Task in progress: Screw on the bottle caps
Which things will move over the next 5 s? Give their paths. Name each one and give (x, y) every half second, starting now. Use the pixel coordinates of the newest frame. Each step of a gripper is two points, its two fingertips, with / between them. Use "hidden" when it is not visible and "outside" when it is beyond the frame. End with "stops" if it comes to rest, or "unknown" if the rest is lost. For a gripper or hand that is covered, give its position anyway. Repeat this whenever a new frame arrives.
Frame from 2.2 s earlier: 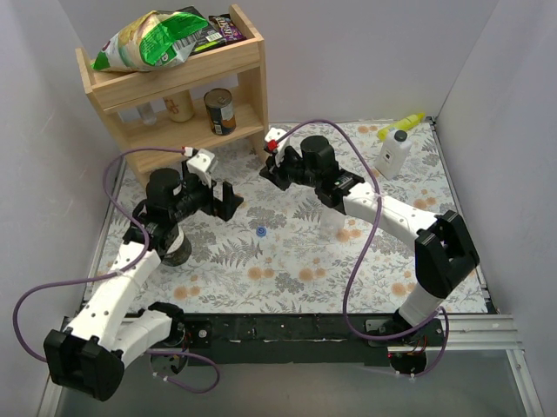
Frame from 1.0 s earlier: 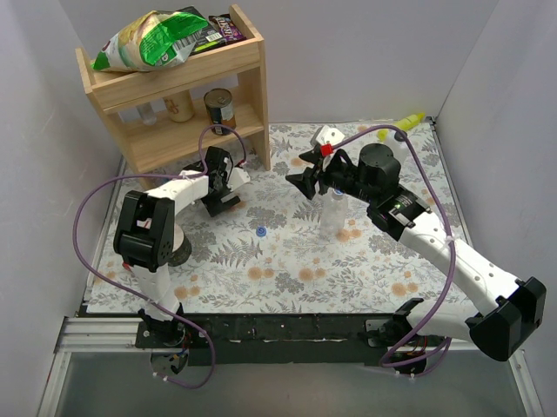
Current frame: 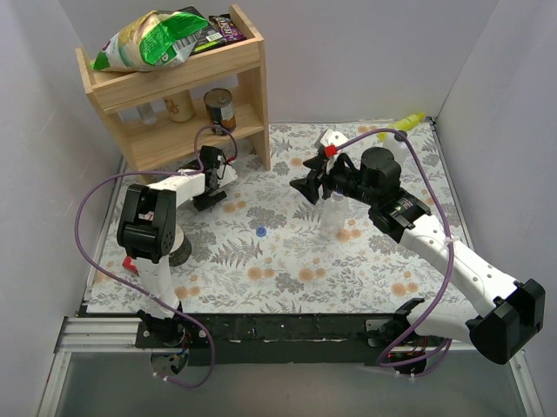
small blue-labelled bottle: hidden hidden (177, 208) (199, 210) (232, 208) (250, 208) (249, 213) (247, 211) (243, 208) (235, 203) (198, 188)
wooden shelf: (179, 101) (174, 91) stops
green chip bag: (150, 42) (145, 32) stops
dark snack packet: (214, 32) (207, 22) stops
tin can: (220, 111) (215, 100) stops
robot's left gripper: (180, 179)/(194, 203) (178, 170)/(192, 193) (168, 197)/(183, 214) (206, 216)/(213, 221) (247, 220)/(251, 230) (252, 220)/(256, 231) (250, 208)/(260, 236) (254, 214)/(264, 237) (260, 214)/(266, 230) (256, 214)/(261, 225) (213, 197)/(225, 207)
robot's right gripper: (290, 181)/(303, 163) (291, 181)/(303, 164) (294, 179)/(306, 162) (292, 187)/(302, 168) (270, 193)/(277, 174) (251, 199)/(252, 180) (246, 195)/(246, 187) (245, 191)/(245, 183) (243, 191)/(243, 183) (254, 169)/(252, 149) (246, 194)/(245, 177)

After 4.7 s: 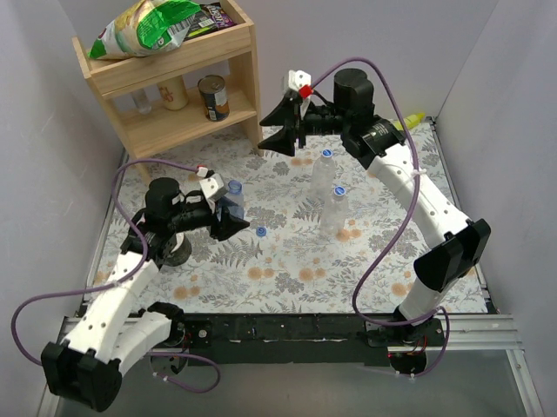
small blue-labelled bottle: (232, 202) (178, 181) (166, 181) (169, 182) (176, 188) (202, 204) (236, 223) (256, 235) stops
blue bottle cap: (261, 231) (261, 231) hidden hidden hidden hidden (277, 195) (265, 221) (263, 223) stops
robot's left gripper: (243, 210)/(250, 222) (184, 185)/(198, 190) (179, 185)/(193, 190) (183, 188)/(197, 193) (186, 190)/(200, 194) (211, 208)/(220, 218) (257, 241)/(258, 255) (265, 241)/(267, 255) (264, 240)/(266, 254) (264, 242)/(266, 256) (261, 243)/(264, 258)
robot's right gripper: (257, 145)/(259, 125) (246, 230)/(243, 215) (263, 240)/(259, 226) (264, 241)/(261, 228) (263, 237)/(261, 228) (269, 222)/(267, 214) (282, 203)/(278, 192) (268, 229)/(262, 219) (267, 227)/(262, 217) (265, 231)/(259, 221) (265, 234)/(259, 225)

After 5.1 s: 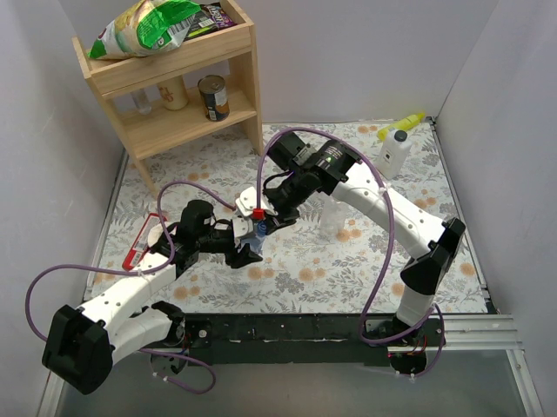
small blue-labelled bottle: (254, 239) (251, 235) (248, 231) (246, 228) (246, 229) (250, 231) (256, 230) (256, 227) (255, 224) (252, 222) (250, 220)
blue bottle cap: (260, 226) hidden hidden hidden hidden hidden (260, 216) (259, 212) (256, 209) (254, 206) (253, 205)
robot's left gripper: (261, 243)/(263, 258) (259, 238)/(264, 251) (251, 230)/(259, 241) (250, 231)/(258, 241) (250, 228)/(259, 238) (256, 234)/(263, 246) (265, 240)/(269, 253) (267, 239)/(271, 252) (263, 233)/(268, 244) (261, 233)/(266, 244) (257, 228)/(263, 239)
robot's right gripper: (265, 234)/(259, 224) (260, 226)/(256, 216) (252, 216)/(253, 208) (250, 217)/(251, 208) (250, 225)/(252, 206) (268, 222)/(270, 196) (265, 227)/(254, 197) (263, 234)/(251, 204) (264, 231)/(251, 202) (263, 229)/(251, 202) (276, 234)/(270, 210)

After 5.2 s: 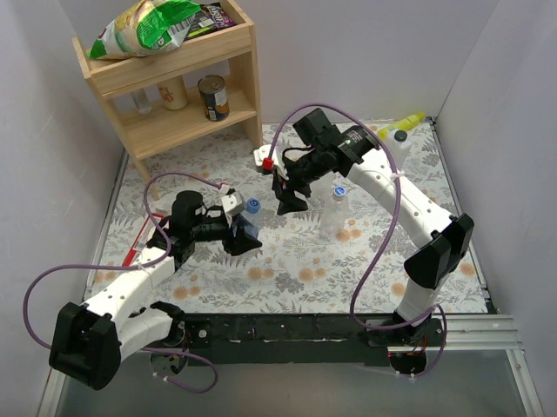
small blue-labelled bottle: (249, 219) (253, 223) (254, 225) (248, 220) (246, 220) (256, 224) (258, 223) (258, 222) (256, 218) (256, 204) (259, 209)
blue bottle cap: (252, 204) (258, 208) (259, 210) hidden (252, 207) (262, 209) (263, 209) (263, 207) (263, 201) (261, 187) (263, 193)
robot's left gripper: (258, 231)/(262, 242) (260, 233)/(263, 246) (261, 233)/(263, 247) (246, 217)/(254, 229) (245, 219)/(253, 231) (264, 233)/(267, 246) (265, 232)/(267, 246) (265, 230)/(268, 244) (263, 228)/(268, 240) (264, 214)/(273, 223) (268, 221)/(275, 233)
robot's right gripper: (276, 214)/(272, 191) (264, 221)/(253, 198) (261, 217)/(255, 207) (254, 209)/(254, 201) (273, 205)/(279, 184) (268, 217)/(258, 190) (264, 215)/(256, 198) (263, 215)/(256, 200) (261, 211)/(258, 201) (257, 192)/(261, 183) (263, 199)/(261, 181)

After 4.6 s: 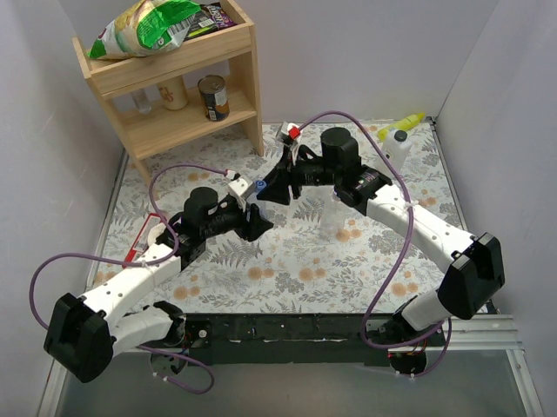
small blue-labelled bottle: (256, 202) (259, 210) (260, 212) (260, 210) (262, 209) (273, 218) (276, 226) stops
blue bottle cap: (260, 185) (264, 194) (264, 194) (264, 192) (267, 191) (276, 200) (277, 209) (277, 210) (273, 211) stops
clear capped bottle: (333, 214) (333, 214) (333, 214) (333, 214) (333, 214) (333, 214) (333, 214) (331, 211) (321, 201) (290, 150) (279, 136)
robot's left gripper: (264, 214)/(273, 223) (269, 223)/(275, 234) (270, 222)/(276, 234) (268, 220)/(275, 231) (254, 207)/(273, 231) (235, 224)/(256, 248) (232, 229)/(252, 251) stops
robot's right gripper: (257, 195)/(261, 182) (263, 199)/(260, 182) (262, 202)/(259, 190) (260, 196)/(258, 188) (268, 193)/(269, 186) (274, 208)/(274, 200) (274, 214)/(275, 206) (274, 219)/(275, 204) stops

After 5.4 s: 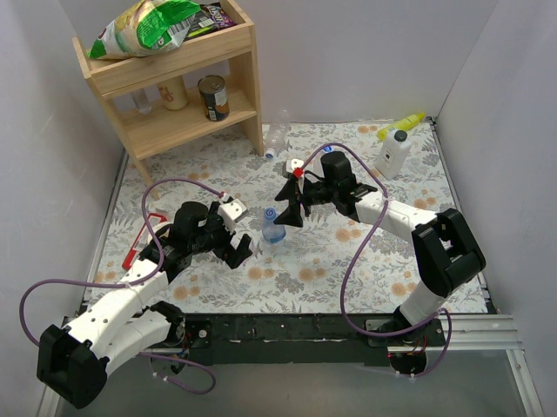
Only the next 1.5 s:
robot's left gripper: (233, 230)/(252, 252) (232, 229)/(252, 252) (230, 221)/(250, 243) (198, 181)/(226, 191)
robot's right gripper: (274, 220)/(275, 199) (274, 220)/(276, 197) (284, 200)/(294, 177) (319, 165)/(345, 146)

